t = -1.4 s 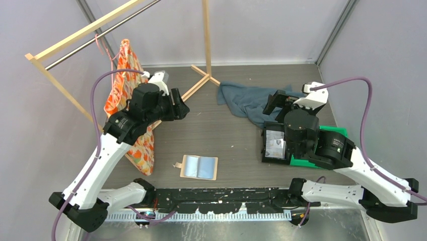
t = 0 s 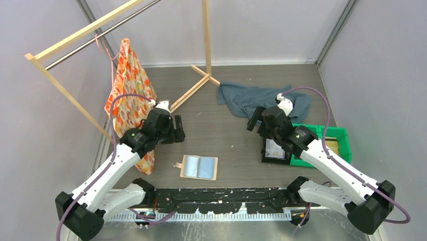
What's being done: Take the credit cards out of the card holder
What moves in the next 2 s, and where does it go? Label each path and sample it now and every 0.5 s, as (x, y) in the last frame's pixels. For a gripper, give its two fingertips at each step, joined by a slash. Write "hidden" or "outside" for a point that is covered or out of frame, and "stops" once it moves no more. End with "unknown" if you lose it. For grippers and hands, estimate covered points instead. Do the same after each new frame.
robot's left gripper: (168, 136)/(184, 135) (161, 137)/(179, 135) (161, 136)/(180, 136) (169, 141)/(188, 143) (168, 138)/(188, 138)

